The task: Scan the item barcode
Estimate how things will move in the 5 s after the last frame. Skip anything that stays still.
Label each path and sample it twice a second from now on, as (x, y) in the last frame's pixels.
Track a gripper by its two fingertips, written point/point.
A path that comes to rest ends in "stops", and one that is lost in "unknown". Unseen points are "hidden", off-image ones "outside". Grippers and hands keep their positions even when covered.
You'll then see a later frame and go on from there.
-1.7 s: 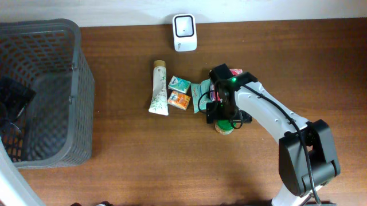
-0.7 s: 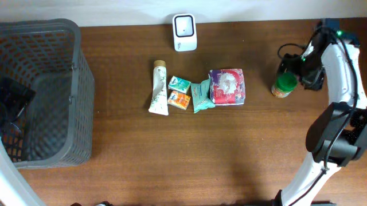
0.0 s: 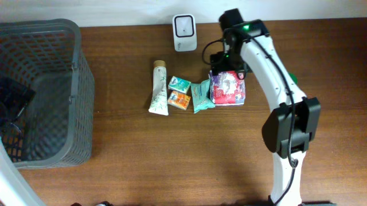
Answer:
green-lidded jar: (284, 85) (294, 87) (300, 87) (300, 87) (300, 86) (300, 86) hidden hidden (299, 86) stops
purple and red packet: (227, 87) (229, 87) (221, 89) (198, 93) (195, 95) (232, 93) (230, 94) (217, 96) (212, 98) (215, 95) (218, 96)
teal pouch: (202, 96) (203, 96) (194, 96) (172, 98) (167, 98) stops
white tube with gold cap: (159, 89) (159, 89) (152, 89) (135, 90) (131, 90) stops
small teal tissue pack: (179, 85) (179, 85) (172, 85) (153, 87) (150, 87) stops
small orange tissue pack: (179, 100) (179, 100) (171, 101) (151, 102) (147, 102) stops
robot's right gripper: (217, 72)/(243, 70) (244, 89)/(261, 92) (241, 88)/(261, 93) (190, 97)/(205, 98) (201, 99)/(203, 99) (257, 87)/(258, 87) (220, 78)/(247, 76) (228, 97)/(239, 98) (248, 88)/(269, 94) (210, 109)/(218, 122) (236, 105)/(237, 105)

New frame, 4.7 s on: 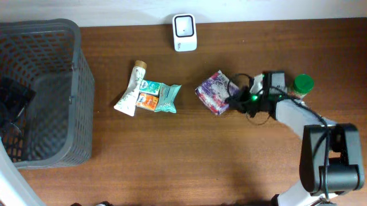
purple and red packet: (217, 93) (220, 99) (223, 105) (207, 83) (195, 67) (200, 66) (223, 81) (246, 104) (220, 89) (206, 47) (197, 14)
robot's right gripper: (226, 101)/(227, 103) (232, 105)/(254, 108) (234, 103)/(252, 113) (222, 68)/(222, 68) (204, 64)/(204, 64) (211, 64)/(211, 64) (216, 68)/(216, 68) (242, 98)/(257, 96) (240, 93)/(258, 94) (223, 97)/(223, 97) (195, 19)/(196, 19)

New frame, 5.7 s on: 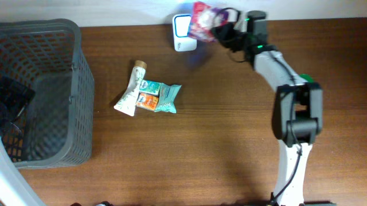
green-lidded jar: (300, 86) (300, 86) (300, 86) (300, 86) (273, 88) (231, 93) (224, 94) (223, 91) (222, 88) stops
purple and red packet: (208, 22) (327, 63) (357, 104) (358, 112) stops
robot's right gripper: (210, 31)/(210, 31) (365, 86)/(365, 88) outside (293, 73)/(314, 90) (293, 80)/(304, 89) (212, 100)/(236, 93) (215, 89)/(235, 104) (209, 84)/(230, 92) (216, 71)/(238, 81) (211, 79)/(235, 85) (213, 77)/(231, 79)

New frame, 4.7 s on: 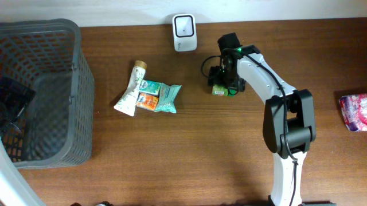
green-lidded jar: (224, 88) (225, 88) (247, 94) (247, 93) (244, 93) (244, 92) (246, 95) (243, 102) (241, 104) (244, 100) (241, 101)
robot's right gripper: (212, 84)/(232, 88) (213, 86)/(232, 84) (235, 96)/(259, 91) (240, 88)/(265, 90) (232, 91)/(254, 92) (232, 88)/(251, 85) (236, 91)/(260, 92) (236, 90)/(258, 86) (228, 89)/(255, 86) (253, 88)/(259, 113) (242, 92)/(245, 117)

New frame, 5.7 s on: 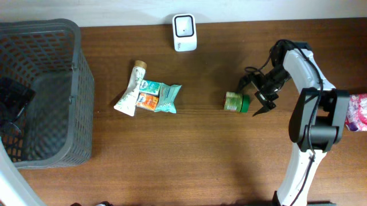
green-lidded jar: (236, 102) (236, 107) (236, 94) (233, 74) (220, 71) (220, 71) (220, 71) (220, 71) hidden hidden (223, 26)
robot's right gripper: (237, 93)/(252, 114) (232, 99)/(243, 117) (233, 101)/(239, 110) (222, 61)/(239, 65) (222, 61)/(222, 61) (217, 63)/(217, 63) (208, 54)/(235, 57) (211, 61)/(236, 62) (212, 74)/(225, 68) (190, 14)/(202, 12) (183, 11)/(196, 9)

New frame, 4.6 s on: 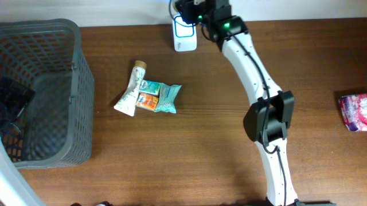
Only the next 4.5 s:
green-lidded jar: hidden (245, 37) (329, 82) (322, 95) (325, 97) stops
teal pouch: (167, 98) (167, 98) (167, 98) (167, 98) (167, 98) (167, 98) (187, 100) (212, 102) (209, 103) (220, 102)
robot's right gripper: (179, 5)/(192, 2) (211, 7)/(225, 7) (326, 75)/(349, 91) (262, 62)/(267, 64) (212, 75)/(212, 75) (169, 85)/(195, 85) (172, 105)/(172, 105) (200, 105)/(216, 101) (202, 103)/(204, 103) (209, 106)/(224, 103)

